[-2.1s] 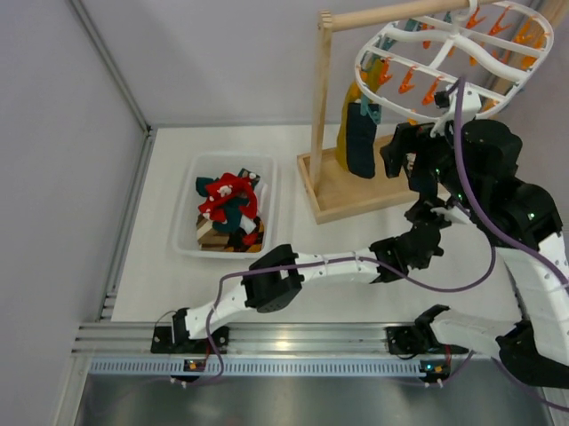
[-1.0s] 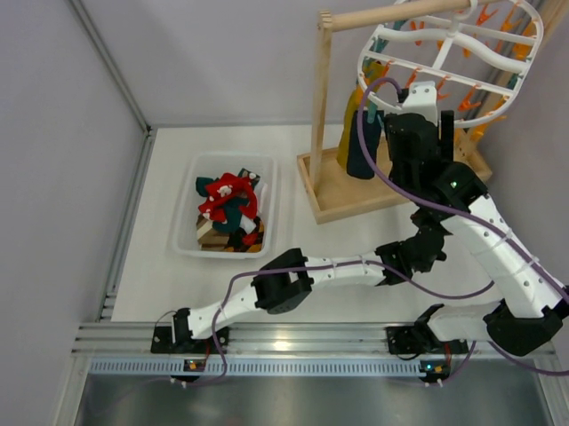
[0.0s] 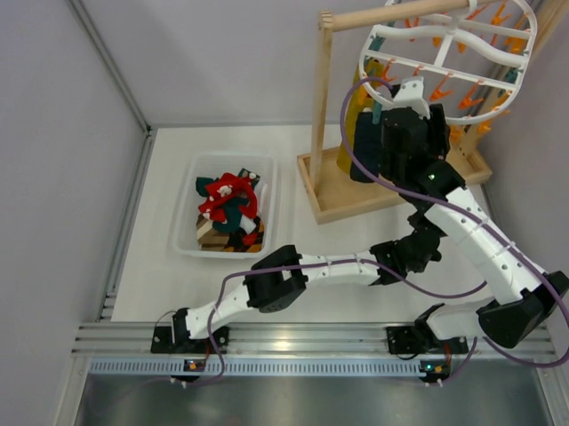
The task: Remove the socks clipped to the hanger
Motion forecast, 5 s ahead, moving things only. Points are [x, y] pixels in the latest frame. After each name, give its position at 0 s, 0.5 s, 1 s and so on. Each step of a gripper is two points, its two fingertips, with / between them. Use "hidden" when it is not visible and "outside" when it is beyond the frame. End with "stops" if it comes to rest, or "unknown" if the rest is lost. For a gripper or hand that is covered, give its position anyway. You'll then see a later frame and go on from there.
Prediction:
navy sock with patterned cuff: hidden hidden [396, 211] hidden hidden hidden hidden hidden hidden hidden [231, 208]
navy sock: [366, 146] [365, 139] [364, 142] [374, 152] [385, 162] [405, 160] [414, 164] [388, 159] [379, 153] [361, 136] [371, 148]
mustard yellow sock: [353, 131] [349, 125] [350, 127] [356, 141] [363, 155] [380, 149] [389, 161] [369, 145] [360, 147] [351, 121] [357, 140]
mustard yellow sock: [365, 98] [365, 93] [364, 93] [360, 105] [357, 117] [369, 118] [365, 122] [365, 107] [367, 107] [367, 95] [369, 105]
robot's left gripper: [433, 200]/[433, 200] [435, 198]/[435, 198] [414, 216]/[414, 216] [346, 203]/[346, 203] [245, 189]/[245, 189] [231, 202]/[231, 202] [225, 210]/[237, 207] [217, 215]/[243, 207] [213, 217]/[242, 208] [211, 217]/[240, 208] [209, 211]/[239, 201]
robot's right gripper: [427, 129]/[449, 127] [430, 127]/[439, 126] [424, 126]/[433, 126] [434, 133]/[444, 133] [454, 136]/[460, 136] [465, 135]/[471, 136] [469, 131]/[478, 134] [454, 134]/[491, 146] [444, 151]/[482, 159] [390, 155]/[423, 157] [393, 133]/[427, 138]

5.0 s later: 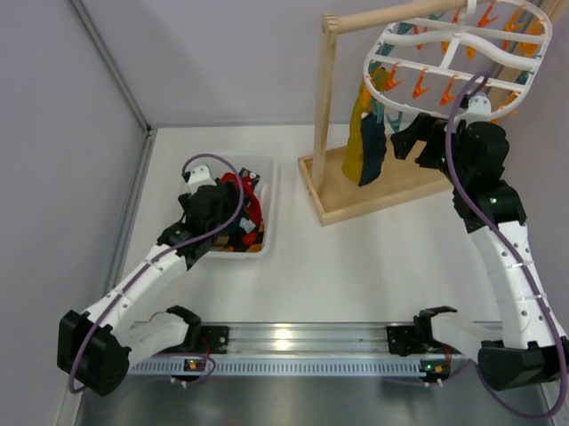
navy sock: [373, 149] [365, 141] [364, 142] [364, 139] [372, 145] [379, 162] [388, 180] [395, 185] [395, 185] [392, 186] [390, 188]
mustard yellow sock: [357, 142] [351, 129] [355, 130] [354, 127] [353, 130] [358, 134] [372, 149] [380, 159] [373, 152] [377, 155] hidden
robot's left gripper: [209, 211]/[239, 201] [208, 213]/[237, 205] [206, 216]/[236, 207] [206, 216]/[236, 208] [209, 216]/[239, 208] [225, 199]/[253, 193] [323, 191]/[353, 201] [380, 149]/[414, 163] [391, 139]/[427, 152] [396, 121]/[421, 129] [401, 122]/[416, 128]
robot's right gripper: [393, 136]/[426, 141] [362, 175]/[393, 173] [339, 169]/[372, 163] [351, 155]/[381, 155] [373, 151]/[374, 151] [374, 171]/[374, 171] [386, 195]/[386, 195] [388, 202]/[388, 201] [387, 202]/[388, 202] [383, 203]/[384, 202] [381, 203]/[382, 203]

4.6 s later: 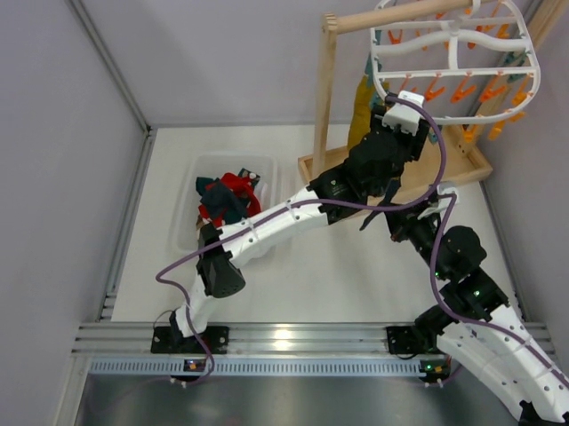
navy sock: [391, 186] [390, 189] [375, 220] [337, 217] [299, 213] [218, 201] [228, 208] [237, 210] stops
mustard yellow sock: [378, 155] hidden hidden hidden [391, 160] [401, 166] [387, 159] [395, 164] [392, 158] [396, 162] [397, 169]
mustard yellow sock: [364, 115] [365, 114] [365, 114] [369, 120] [373, 126] stops
robot's left gripper: [396, 117]/[420, 125] [404, 123]/[413, 127] [395, 125]/[411, 131] [324, 134]/[362, 147] [186, 183]/[225, 177] [151, 196]/[190, 186] [162, 200]/[201, 191] [168, 200]/[207, 193] [204, 212]/[241, 217] [214, 216]/[251, 223] [249, 198]/[284, 204]
robot's right gripper: [383, 203]/[384, 202] [381, 203]/[381, 203] [380, 215]/[381, 214] [375, 219]/[375, 219] [308, 206]/[308, 205] [214, 196]/[216, 194] [219, 213]/[237, 199] [259, 224]/[284, 205] [354, 194]/[389, 194] [372, 177]/[405, 180] [380, 183]/[380, 183]

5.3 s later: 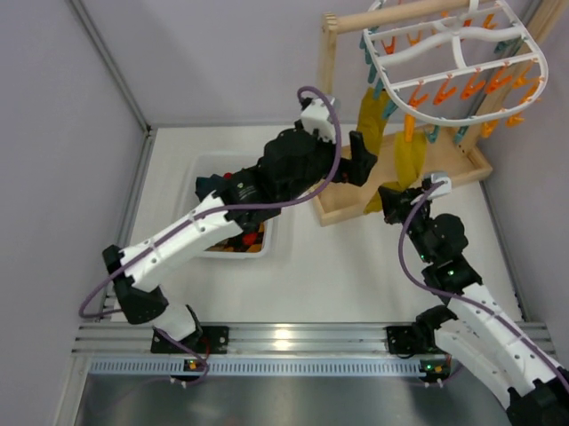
mustard yellow sock: [403, 174] [406, 190] [404, 193] [402, 195] [399, 200] [388, 229] [388, 236] [304, 209] [245, 180] [248, 181] [252, 182]
mustard yellow sock: [371, 127] [380, 136] [378, 139] [381, 133] [377, 138] [383, 132] [377, 138] stops
robot's left gripper: [339, 148]/[374, 157] [391, 137]/[422, 144] [412, 132]/[438, 138] [420, 131]/[439, 135] [429, 122]/[434, 124] [415, 137]/[433, 144] [318, 174]/[348, 180] [196, 217]/[231, 215] [172, 230]/[206, 227] stops
robot's right gripper: [382, 186]/[382, 186] [386, 208]/[386, 207] [383, 210]/[384, 210] [380, 212]/[381, 211] [376, 216]/[377, 216] [379, 222]/[379, 222] [380, 223]/[381, 223] [302, 202]/[302, 202] [224, 156]/[224, 156] [232, 192]/[246, 182] [268, 198]/[293, 179]

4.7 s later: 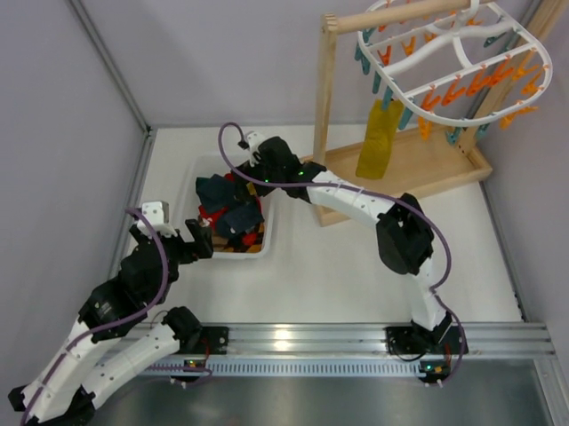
mustard yellow sock: [379, 139] [381, 135] [380, 135] [380, 130] [380, 132] [383, 139] [395, 155] [417, 173] [422, 177] [417, 181] [411, 185]
robot's left gripper: [174, 230]/[209, 227] [175, 229]/[209, 225] [181, 228]/[215, 225] [185, 228]/[220, 226] [188, 228]/[223, 227] [193, 223]/[227, 223] [313, 173]/[339, 182] [385, 127]/[411, 139] [417, 122]/[439, 132] [421, 116]/[443, 127] [422, 114]/[443, 124]
robot's right gripper: [237, 196]/[258, 181] [298, 204]/[327, 188] [359, 173]/[393, 174] [355, 151]/[383, 153] [368, 150]/[381, 151] [374, 163]/[375, 164] [388, 180]/[388, 180] [402, 208]/[403, 208] [403, 210]/[404, 210] [400, 212]/[400, 211] [389, 218]/[390, 218]

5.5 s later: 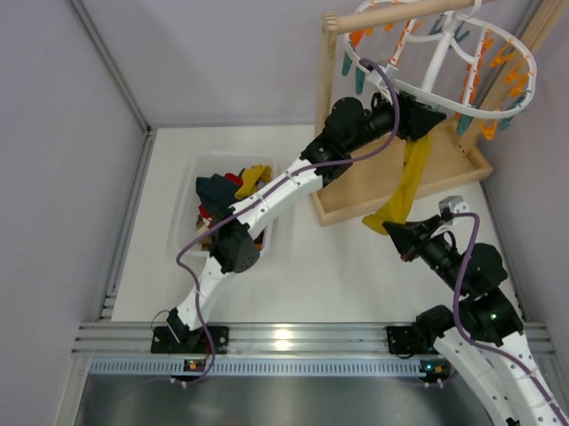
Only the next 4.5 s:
mustard yellow sock: [405, 186] [386, 224] [395, 227] [380, 230] [302, 213] [239, 191] [212, 208] [217, 208] stops
white oval clip hanger: [440, 57] [435, 55] [455, 59] [459, 60] [452, 59] stops
robot's left gripper: [429, 107]/[443, 113] [434, 110]/[440, 113] [402, 153]/[425, 161] [311, 177]/[342, 182] [177, 200]/[214, 194] [124, 222]/[158, 202] [135, 218]/[170, 201] [146, 215]/[181, 202] [177, 209]/[210, 205] [164, 216]/[197, 210]
robot's right gripper: [385, 221]/[386, 221] [384, 228]/[385, 227] [394, 232]/[395, 232] [385, 228]/[386, 227] [300, 219]/[301, 218] [211, 181]/[211, 180] [207, 219]/[217, 214] [217, 198]/[241, 184] [367, 205]/[402, 201] [424, 207]/[466, 211]

